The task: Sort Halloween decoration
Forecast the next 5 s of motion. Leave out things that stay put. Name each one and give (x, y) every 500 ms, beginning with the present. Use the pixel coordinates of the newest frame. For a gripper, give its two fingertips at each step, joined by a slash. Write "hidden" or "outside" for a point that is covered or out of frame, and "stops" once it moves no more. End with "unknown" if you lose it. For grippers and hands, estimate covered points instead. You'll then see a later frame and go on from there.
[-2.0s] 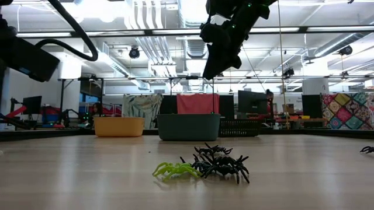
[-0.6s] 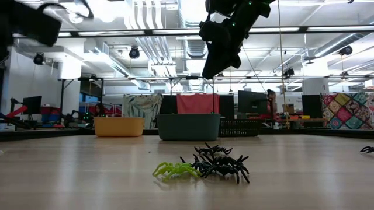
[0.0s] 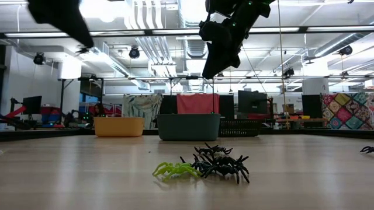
black toy spider: (84, 50) (113, 62) (113, 98) hidden hidden hidden hidden hidden hidden hidden hidden
robot's left gripper: (92, 47)/(92, 47) (115, 61)/(115, 61) (120, 98)/(120, 98) (111, 120)/(111, 120) (109, 117)/(111, 119) (128, 80)/(131, 80) (151, 32)/(151, 28) (160, 26)/(159, 23) (162, 29)/(161, 26) stops
robot's right gripper: (205, 76)/(207, 77) (208, 77)/(210, 79) (208, 77)/(210, 79) (208, 77)/(210, 79) (209, 77)/(211, 79) (232, 62)/(233, 66) (264, 34)/(266, 43) (327, 33)/(329, 43) outside outside outside

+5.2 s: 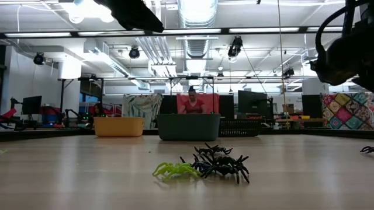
small beige toy skull: hidden hidden hidden hidden (292, 92) (292, 119) (295, 136) (302, 138) (302, 138) (302, 138) hidden
robot's left gripper: (162, 30)/(161, 27) (162, 30)/(161, 27) (162, 30)/(161, 27) (161, 32)/(161, 29) (167, 34)/(168, 29) (165, 29)/(164, 23) (163, 26)/(163, 19) (165, 30)/(164, 22) stops
robot's right gripper: outside outside outside outside (249, 72)/(249, 73) (226, 88)/(226, 89) (274, 102)/(274, 102) (308, 117)/(309, 117) (299, 129)/(304, 128) (302, 143)/(308, 141) (302, 145)/(303, 144)

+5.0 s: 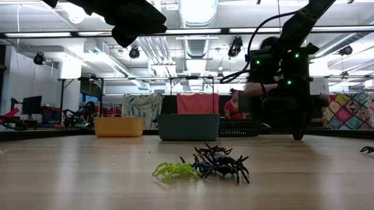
robot's left gripper: (165, 29)/(165, 22) (165, 28)/(164, 21) (166, 33)/(167, 27) (176, 56)/(177, 54) (188, 81)/(189, 80) (190, 101)/(192, 101) (195, 119)/(198, 119) (195, 124)/(198, 125) (188, 129)/(192, 129) (187, 123)/(187, 124) (194, 118)/(194, 119)
robot's right gripper: (302, 145)/(303, 144) (285, 133)/(285, 133) (237, 109)/(237, 109) (222, 88)/(222, 88) (225, 91)/(225, 91) (226, 92)/(226, 92) (229, 97)/(229, 97) stops

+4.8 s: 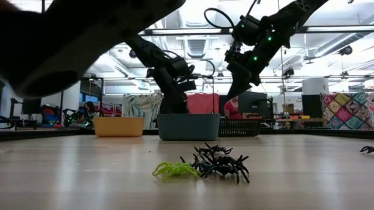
robot's left gripper: (191, 120)/(190, 121) (196, 117)/(197, 118) (199, 124)/(201, 124) (197, 133)/(198, 133) (198, 133)/(198, 133) (195, 127)/(195, 127) (210, 99)/(210, 99) (220, 100)/(220, 100) (217, 99)/(218, 96) (216, 68)/(216, 65) (202, 44)/(203, 41)
robot's right gripper: (229, 98)/(229, 98) (228, 98)/(228, 98) (228, 97)/(228, 97) (228, 97)/(228, 97) (228, 97)/(228, 97) (228, 98)/(228, 98) (242, 91)/(242, 91) (244, 82)/(244, 82) (243, 81)/(243, 81) (251, 81)/(251, 81) (258, 73)/(258, 73)

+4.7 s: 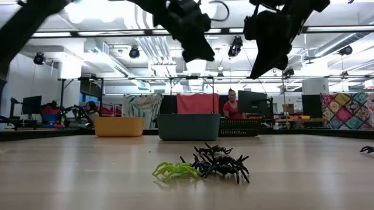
black toy spider: (372, 150) (372, 150) (372, 150) (372, 150) (371, 149) (362, 145) (340, 150) (340, 150) (339, 149) stops
robot's left gripper: (212, 59)/(212, 55) (194, 34)/(194, 30) (176, 38)/(176, 33) (177, 39)/(177, 34) (177, 38)/(177, 34) (177, 39)/(177, 34) (177, 39)/(177, 34) (177, 39)/(177, 34) (176, 42)/(176, 38) stops
robot's right gripper: (252, 78)/(253, 78) (271, 72)/(271, 72) (341, 77)/(341, 78) outside outside outside/(372, 153) (362, 145)/(362, 145) (345, 128)/(345, 129) (337, 137)/(343, 140) (338, 157)/(339, 157) (330, 154)/(330, 154)

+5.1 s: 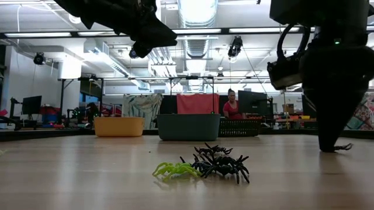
black toy spider: (337, 148) (295, 145) (254, 142) (245, 142) (245, 142) (245, 142) (244, 141) (239, 131) (232, 110) (220, 74) (197, 57)
robot's left gripper: (176, 42)/(176, 38) (178, 37)/(178, 32) (173, 44)/(172, 39) (174, 39)/(173, 33) (177, 38)/(176, 32) (182, 41)/(182, 36) (182, 42)/(181, 36) (182, 42)/(181, 37) (182, 42)/(181, 36) (181, 38)/(181, 33) (156, 4)/outside
robot's right gripper: (325, 149)/(325, 149) (277, 101)/(277, 101) (252, 91)/(252, 91) (248, 115)/(248, 115) (248, 119)/(247, 118) (249, 128)/(246, 125) (247, 153)/(245, 150) (242, 144)/(242, 144) (233, 111)/(233, 111) (224, 72)/(224, 72) (193, 55)/(193, 55)

